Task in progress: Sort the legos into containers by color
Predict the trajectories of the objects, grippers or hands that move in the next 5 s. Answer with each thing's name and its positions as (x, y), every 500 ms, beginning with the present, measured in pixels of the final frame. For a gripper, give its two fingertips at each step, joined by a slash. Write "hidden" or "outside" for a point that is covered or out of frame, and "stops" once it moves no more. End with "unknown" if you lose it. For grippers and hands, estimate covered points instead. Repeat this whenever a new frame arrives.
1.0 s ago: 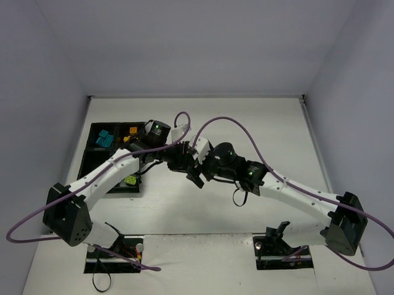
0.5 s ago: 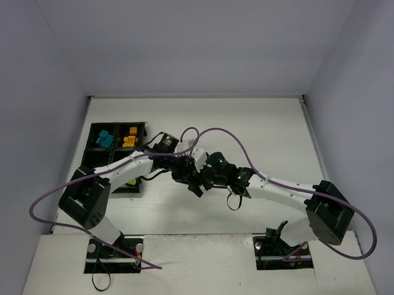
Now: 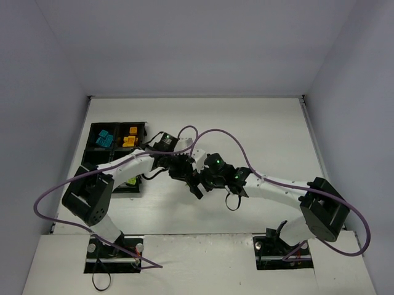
lime green lego brick: hidden (172, 172) (124, 170) hidden (121, 170) (121, 170) hidden hidden (121, 170) stops
purple lego brick: hidden (193, 193) (187, 196) (187, 196) (187, 196) (189, 196) (170, 193) (135, 187) (99, 180) stops
robot's left gripper: (193, 181)/(196, 181) (176, 165)/(180, 165) (126, 163)/(131, 161) (127, 163)/(142, 160) (175, 179)/(190, 176) (185, 193)/(197, 190) (183, 192)/(187, 190) (112, 157)/(117, 154) (92, 168)/(104, 161) (83, 144)/(102, 132) (88, 137)/(112, 130)
robot's right gripper: (190, 191)/(202, 177) (194, 191)/(206, 178) (193, 187)/(206, 176) (204, 173)/(219, 166) (240, 153)/(256, 156) (240, 159)/(256, 162) (239, 161)/(255, 164) (237, 161)/(252, 164) (235, 160)/(252, 163) (237, 146)/(257, 148) (254, 112)/(278, 112)

